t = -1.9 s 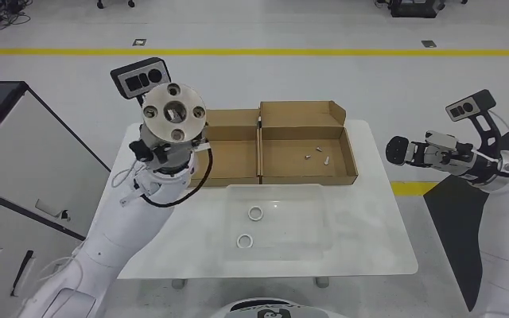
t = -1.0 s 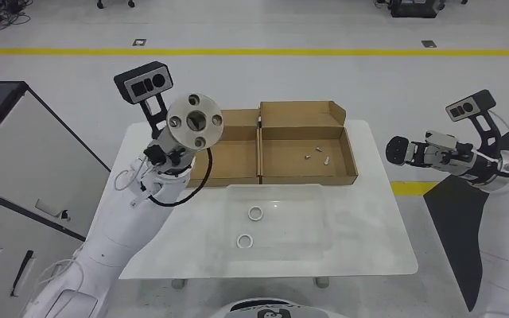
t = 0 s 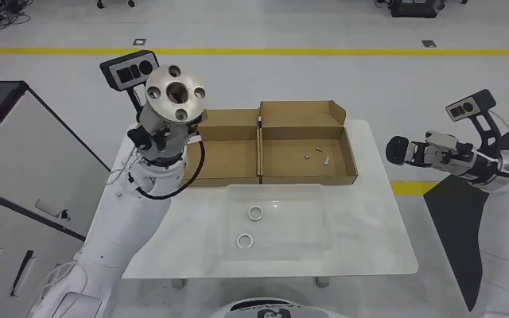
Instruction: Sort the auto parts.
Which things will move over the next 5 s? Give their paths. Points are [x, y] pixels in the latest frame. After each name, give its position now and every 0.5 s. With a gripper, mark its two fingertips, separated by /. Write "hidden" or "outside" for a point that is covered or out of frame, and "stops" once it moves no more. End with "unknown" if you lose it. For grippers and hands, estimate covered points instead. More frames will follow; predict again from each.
metal flange hub: [176, 94] [247, 97] [267, 107] [254, 121] [245, 133] [242, 144] [239, 155] [238, 162] stops
robot's left gripper: [184, 92]/[174, 96] [261, 83]/[260, 85] [263, 120]/[266, 122] [252, 126]/[255, 128] [237, 134]/[239, 136] [235, 147]/[237, 149] [236, 154]/[238, 156] [235, 157]/[237, 160] [228, 139]/[250, 164] [239, 117]/[264, 143] [232, 136]/[255, 177]

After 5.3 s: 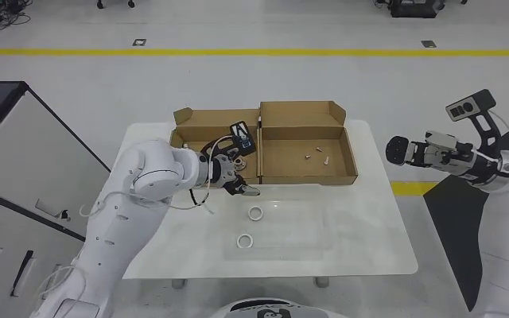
robot's left gripper: [238, 151]/[258, 196] [250, 162]/[264, 211] [256, 173]/[261, 224] [259, 183]/[261, 230] [258, 197]/[258, 220] [258, 197]/[257, 216] [254, 196]/[254, 213] [254, 198]/[254, 216] [254, 204]/[254, 224] stops

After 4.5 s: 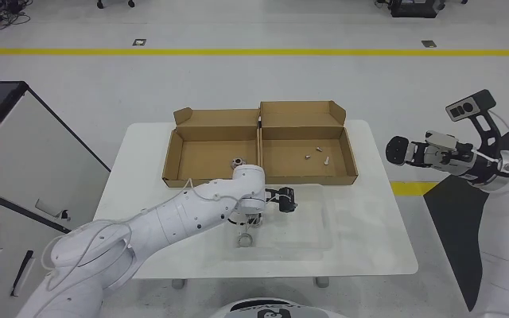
white ring: [255, 219] [256, 219] [259, 217] [266, 210] [274, 202] [278, 192] [273, 178] [271, 166] [265, 143] [213, 109] [182, 102]
robot's left gripper: [253, 205]/[253, 219] [254, 206]/[254, 221] [255, 211]/[255, 212] [265, 202]/[265, 203] [268, 197]/[268, 197] [279, 187]/[279, 188] [274, 167]/[274, 167] [279, 158]/[279, 159] [280, 142]/[280, 142] [238, 96]/[237, 97] [204, 91]/[203, 91]

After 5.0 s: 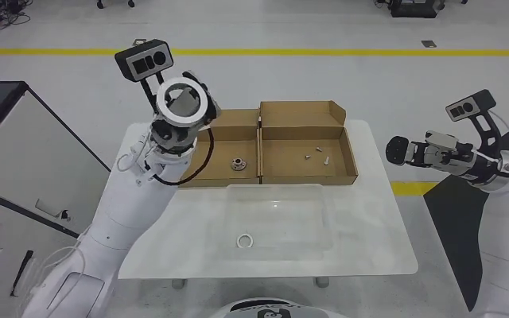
white ring: [182, 102] [240, 121] [185, 100] [205, 108] [200, 104] [209, 101] [231, 111] [242, 122] [236, 133] [222, 144] [220, 156]
robot's left gripper: [204, 91]/[203, 91] [267, 116]/[267, 117] [195, 84]/[194, 85] [240, 102]/[240, 102] [206, 86]/[205, 86] [207, 85]/[206, 86] [264, 95]/[264, 95] [252, 111]/[252, 112] [233, 128]/[233, 129] [217, 141]/[218, 142] [218, 154]/[218, 154]

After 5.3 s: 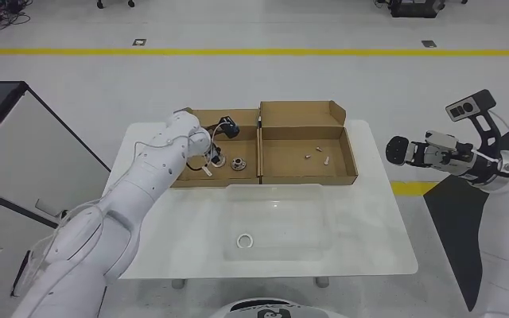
white ring: [218, 160] [220, 165] [221, 167] [223, 169] hidden hidden hidden hidden hidden [224, 169] [224, 169]
robot's left gripper: [215, 157]/[216, 157] [217, 162]/[217, 162] [211, 154]/[223, 172] [216, 129]/[238, 157] [231, 128]/[250, 166] [241, 162]/[258, 208] [242, 168]/[257, 215] [263, 188]/[264, 241] [259, 193]/[254, 238] [256, 208]/[253, 241] [254, 217]/[253, 244]

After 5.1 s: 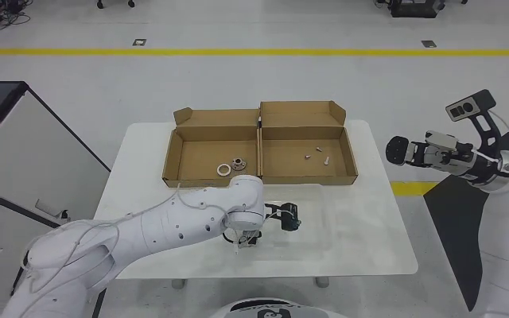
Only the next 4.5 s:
white ring: [245, 241] [245, 241] [245, 241] [245, 241] [245, 241] [248, 240] [253, 237] [263, 229] [273, 214] [271, 193]
robot's left gripper: [254, 218]/[254, 244] [252, 219]/[252, 243] [247, 220]/[248, 244] [245, 220]/[246, 243] [247, 222]/[247, 243] [247, 224]/[247, 240] [253, 231]/[253, 231] [263, 220]/[263, 220] [274, 209]/[274, 209] [273, 187]/[273, 187]

